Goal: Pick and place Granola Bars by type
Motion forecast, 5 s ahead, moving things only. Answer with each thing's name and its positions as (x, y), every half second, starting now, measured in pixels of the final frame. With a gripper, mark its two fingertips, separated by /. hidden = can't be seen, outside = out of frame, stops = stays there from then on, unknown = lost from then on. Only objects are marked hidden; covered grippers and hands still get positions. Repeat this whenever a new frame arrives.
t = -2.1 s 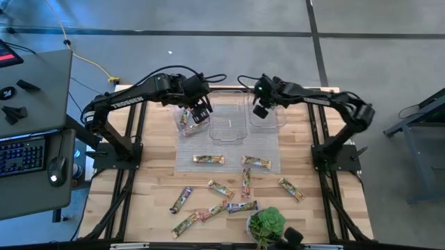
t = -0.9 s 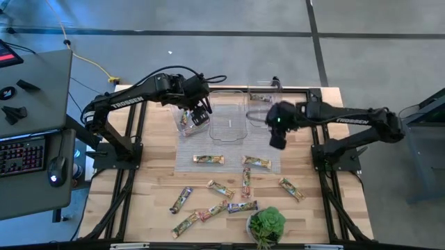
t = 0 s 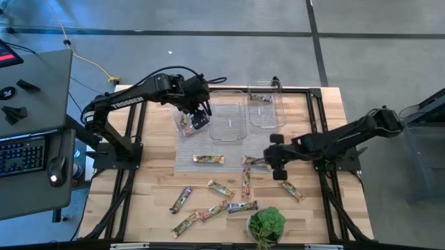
robot's left gripper: (198, 107)/(204, 116) (197, 107)/(203, 116) (197, 106)/(203, 116) (197, 106)/(203, 116) (196, 107)/(202, 117) (196, 107)/(201, 117) (196, 107)/(202, 117) (203, 104)/(209, 114) (208, 101)/(214, 111) stops
robot's right gripper: (265, 163)/(264, 157) (262, 163)/(262, 157) (261, 166)/(260, 160) (257, 163)/(257, 157) (256, 165)/(256, 159) (256, 160)/(256, 154) (256, 158)/(256, 152) (255, 157)/(256, 151) (255, 159)/(256, 153) (257, 165)/(257, 156) (255, 166)/(255, 156)

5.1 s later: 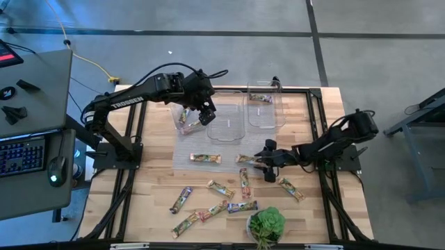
green and gold granola bar: (250, 160) (249, 154) (248, 148) (231, 123) hidden (228, 124) (228, 124) hidden hidden hidden (228, 124)
robot's left gripper: (208, 101)/(214, 111) (208, 101)/(214, 111) (208, 101)/(214, 111) (208, 101)/(214, 111) (207, 101)/(213, 111) (207, 102)/(213, 111) (207, 102)/(213, 111) (208, 105)/(213, 115) (197, 106)/(204, 116) (196, 109)/(203, 118) (198, 110)/(206, 119)
robot's right gripper: (254, 166)/(255, 156) (254, 164)/(255, 158) (249, 151)/(250, 146) (233, 124)/(235, 118) (230, 118)/(232, 114) (230, 126)/(232, 121) (229, 126)/(231, 119) (227, 127)/(228, 119) (259, 160)/(259, 152) (288, 192)/(292, 185) (296, 195)/(300, 188)

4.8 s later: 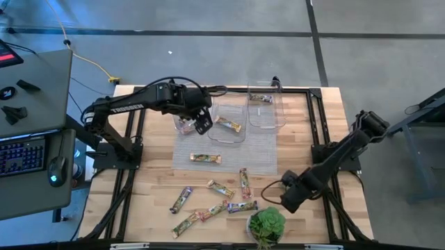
robot's right gripper: (295, 197)/(299, 192) (294, 195)/(298, 188) (296, 197)/(300, 191) (292, 200)/(295, 194) (287, 201)/(290, 195) (287, 199)/(290, 192) (286, 200)/(289, 194) (285, 199)/(289, 193) (279, 194)/(284, 189) (281, 201)/(289, 193) (284, 203)/(291, 196)

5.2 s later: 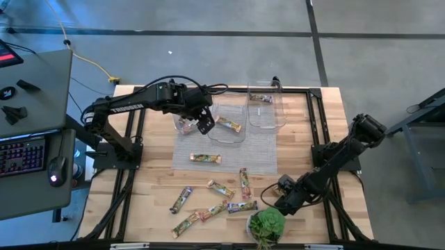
green and gold granola bar: (286, 195) (282, 189) (262, 157) (238, 121) (225, 131) stops
robot's left gripper: (202, 110)/(209, 119) (202, 110)/(209, 119) (203, 107)/(209, 117) (202, 110)/(208, 120) (186, 103)/(194, 113) (185, 105)/(192, 115) (168, 98)/(177, 107) (179, 128)/(185, 137) (191, 140)/(196, 148) (195, 147)/(197, 159) (199, 148)/(200, 159)
robot's right gripper: (286, 202)/(292, 195) (285, 197)/(289, 193) (262, 162)/(265, 158) (234, 126)/(236, 121) (226, 136)/(227, 131) (227, 135)/(229, 129) (222, 126)/(224, 118) (229, 124)/(230, 116) (243, 132)/(245, 124) (240, 143)/(242, 136) (239, 144)/(240, 136)

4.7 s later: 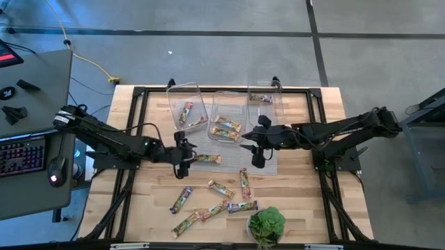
green and gold granola bar: (206, 158) (206, 158) (206, 158) (206, 158) (207, 157) (210, 156) (216, 152) (225, 132) (229, 124) stops
robot's left gripper: (197, 147)/(199, 159) (199, 150)/(200, 162) (200, 157)/(198, 169) (200, 152)/(202, 163) (200, 154)/(201, 164) (200, 157)/(201, 163) (210, 152)/(210, 158) (218, 125)/(219, 131) (221, 122)/(222, 128) stops

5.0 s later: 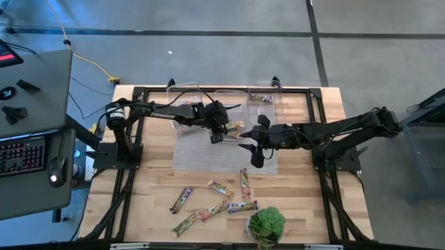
green and red granola bar: (245, 183) (245, 183) (245, 183) (245, 183) (245, 183) (245, 182) (245, 181) (243, 180) (237, 177) (230, 165) hidden
robot's left gripper: (224, 121)/(225, 128) (220, 118)/(222, 127) (211, 110)/(212, 121) (191, 113)/(193, 126) (189, 121)/(191, 134) (188, 119)/(190, 132) (188, 119)/(190, 132) (188, 119)/(190, 132) (186, 119)/(189, 132) (185, 120)/(188, 132) (180, 119)/(184, 131)
robot's right gripper: (238, 144)/(240, 137) (239, 142)/(240, 134) (239, 155)/(239, 147) (244, 171)/(244, 165) (244, 172)/(244, 166) (245, 172)/(244, 166) (244, 171)/(244, 169) (242, 170)/(242, 170) (233, 165)/(233, 165) (223, 152)/(223, 152) (218, 157)/(218, 157)

